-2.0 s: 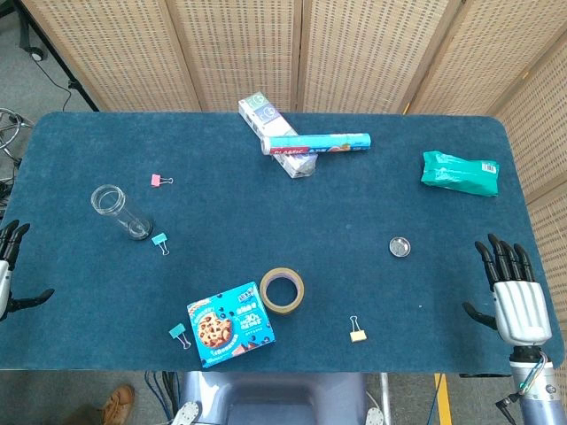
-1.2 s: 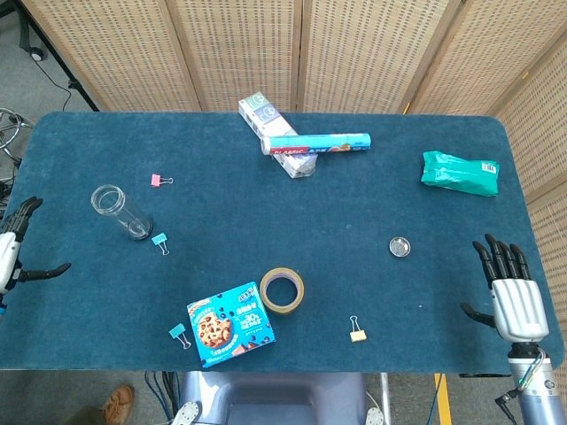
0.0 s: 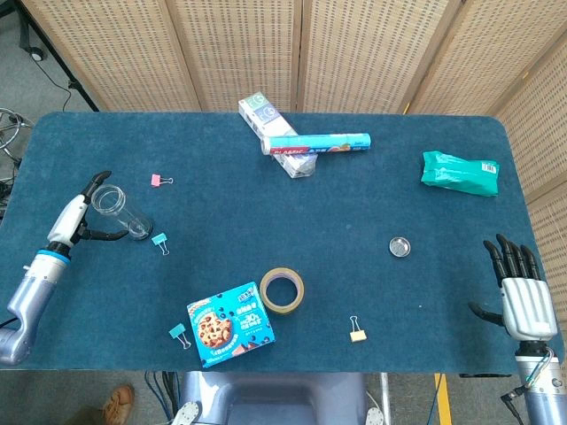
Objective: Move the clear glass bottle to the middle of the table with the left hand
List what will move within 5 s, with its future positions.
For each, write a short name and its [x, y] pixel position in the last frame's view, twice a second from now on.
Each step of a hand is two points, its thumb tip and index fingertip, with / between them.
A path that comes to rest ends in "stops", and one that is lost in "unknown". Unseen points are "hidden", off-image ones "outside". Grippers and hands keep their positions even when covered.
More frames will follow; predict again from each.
clear glass bottle: [122, 212] [125, 211] [131, 206] [158, 194] [229, 190] [259, 209] [265, 217] [269, 218] stops
left robot hand: [128, 232]/[111, 173] [129, 223]/[120, 179] [133, 219]/[129, 182] [157, 209]/[156, 173] [226, 205]/[231, 167] [257, 221]/[264, 185] [263, 231]/[269, 189] [260, 235]/[266, 180] [229, 229]/[233, 169] [136, 237]/[134, 175] [95, 259]/[85, 198]
right robot hand: [469, 304]/[484, 241] [468, 304]/[483, 242] [467, 305]/[482, 242] [468, 304]/[484, 242] [476, 301]/[494, 239] [481, 301]/[501, 239] [481, 301]/[500, 239] [479, 301]/[498, 240] [472, 299]/[484, 238] [444, 283]/[432, 227] [413, 271]/[390, 230]

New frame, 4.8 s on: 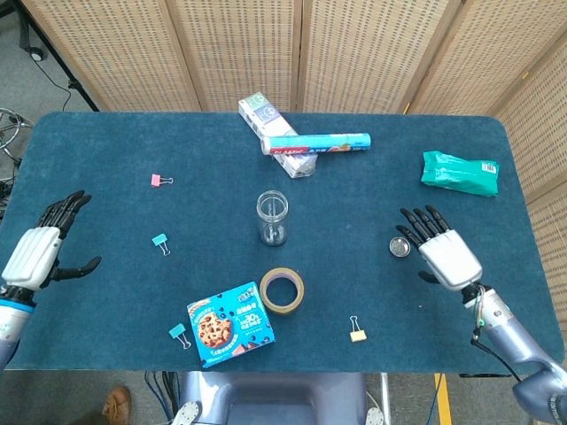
round metal strainer: [400, 247] hidden [400, 247] [397, 246] [395, 246] [394, 246] [395, 247] [396, 243] [395, 222] [357, 198] [306, 188]
left robot hand: [100, 258]/[91, 197] [88, 261]/[76, 200] [84, 263]/[71, 200] [82, 262]/[69, 199] [83, 261]/[69, 198] [83, 261]/[69, 198] [82, 260]/[68, 197] [82, 260]/[68, 197] [80, 260]/[66, 196] [76, 259]/[61, 196] [68, 261]/[52, 197]
right robot hand: [419, 274]/[397, 227] [403, 266]/[381, 234] [396, 256]/[378, 231] [394, 252]/[380, 230] [394, 251]/[381, 230] [394, 252]/[381, 232] [394, 252]/[383, 232] [396, 249]/[386, 229] [397, 227]/[388, 207] [360, 201]/[349, 180] [310, 191]/[294, 168]

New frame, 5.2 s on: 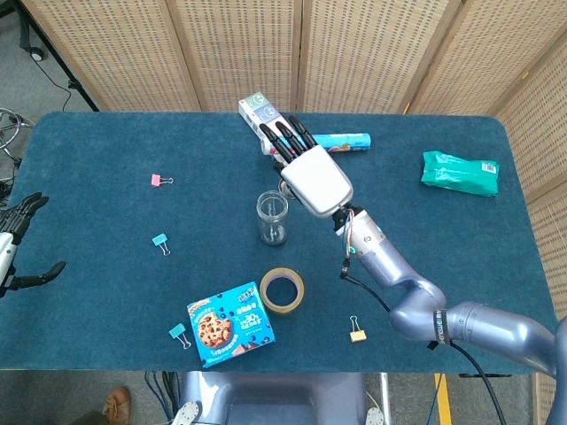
round metal strainer: [290, 188] [282, 193] [269, 204] [266, 203] [268, 205] [269, 206] stops
right robot hand: [294, 191]/[276, 168] [286, 197]/[268, 173] [272, 206]/[252, 184] [268, 205]/[250, 184] [269, 207]/[251, 186] [271, 208]/[252, 188] [272, 209]/[254, 188] [274, 207]/[255, 184] [276, 209]/[236, 158] [279, 211]/[236, 155] [282, 213]/[240, 154]

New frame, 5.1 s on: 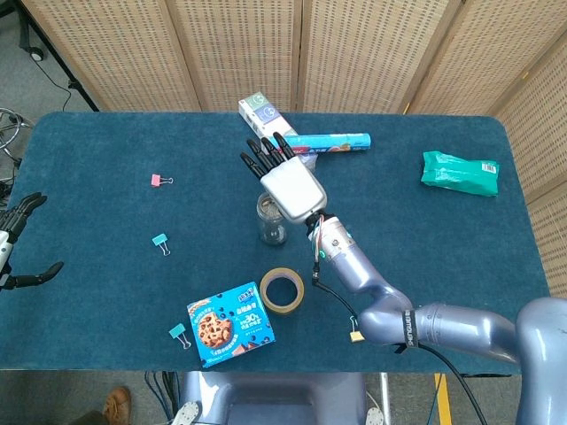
left robot hand: [63, 262]/[47, 197] [64, 263]/[48, 197] [66, 263]/[50, 197] [66, 263]/[51, 197] [66, 262]/[51, 197] [66, 262]/[51, 197] [66, 262]/[51, 197] [65, 262]/[49, 196] [62, 263]/[45, 198] [57, 270]/[36, 205] [50, 280]/[23, 215]
right robot hand: [283, 213]/[241, 154] [278, 223]/[243, 180] [278, 228]/[251, 198] [280, 229]/[259, 206] [280, 229]/[264, 210] [279, 228]/[263, 210] [279, 228]/[264, 209] [283, 225]/[263, 202] [317, 219]/[293, 177] [383, 230]/[368, 170] [446, 260]/[451, 199]

